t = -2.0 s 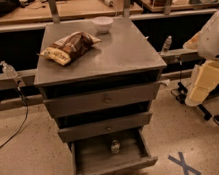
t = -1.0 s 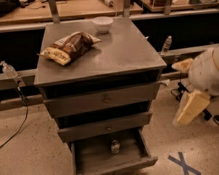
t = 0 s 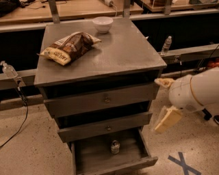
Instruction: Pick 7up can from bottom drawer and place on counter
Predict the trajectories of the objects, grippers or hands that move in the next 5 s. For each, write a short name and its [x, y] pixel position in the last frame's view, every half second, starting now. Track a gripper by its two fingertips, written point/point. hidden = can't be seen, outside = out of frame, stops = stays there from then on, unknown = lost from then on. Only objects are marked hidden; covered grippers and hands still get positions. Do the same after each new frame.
robot gripper: [155, 81]/[155, 132] [138, 91]/[132, 136] [127, 98]/[116, 139] [124, 106]/[114, 145] [121, 114]/[112, 151] [120, 128]/[111, 164] [120, 140]/[111, 173] [123, 142]/[111, 172] [125, 139]/[113, 169] [128, 135]/[116, 160] [128, 132]/[115, 154]

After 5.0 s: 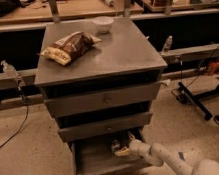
silver-green 7up can: [115, 147] [115, 147] [115, 147] [115, 146] [115, 144] [117, 144] [121, 147] [125, 145] [125, 137] [122, 136] [120, 134]
robot gripper: [128, 132]/[115, 154] [121, 133]/[110, 155] [119, 134]/[108, 155] [115, 136]/[107, 151] [114, 138]/[108, 148] [115, 137]/[110, 147] [119, 138]/[115, 147] [123, 136]/[119, 146] [122, 129]/[118, 140] [119, 126]/[116, 139] [116, 124]/[114, 138]

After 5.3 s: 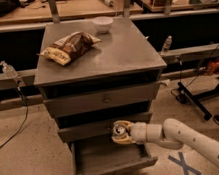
silver-green 7up can: [119, 133] [121, 123] [121, 111] [124, 90] [128, 70] [127, 65] [126, 58] [126, 55] [125, 54] [125, 55] [124, 56]
robot gripper: [115, 123]/[112, 138] [115, 112]/[113, 128] [115, 99]/[113, 116] [119, 78]/[115, 92] [124, 57]/[118, 70] [123, 53]/[116, 65] [123, 46]/[116, 56] [123, 43]/[116, 52] [122, 43]/[115, 51] [123, 42]/[115, 52] [127, 39]/[115, 54]

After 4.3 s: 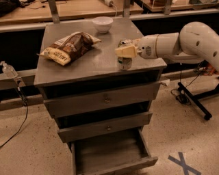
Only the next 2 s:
robot gripper: [122, 43]/[115, 51] [126, 40]/[115, 53] [130, 37]/[115, 55] [135, 34]/[118, 56] [143, 31]/[127, 56]

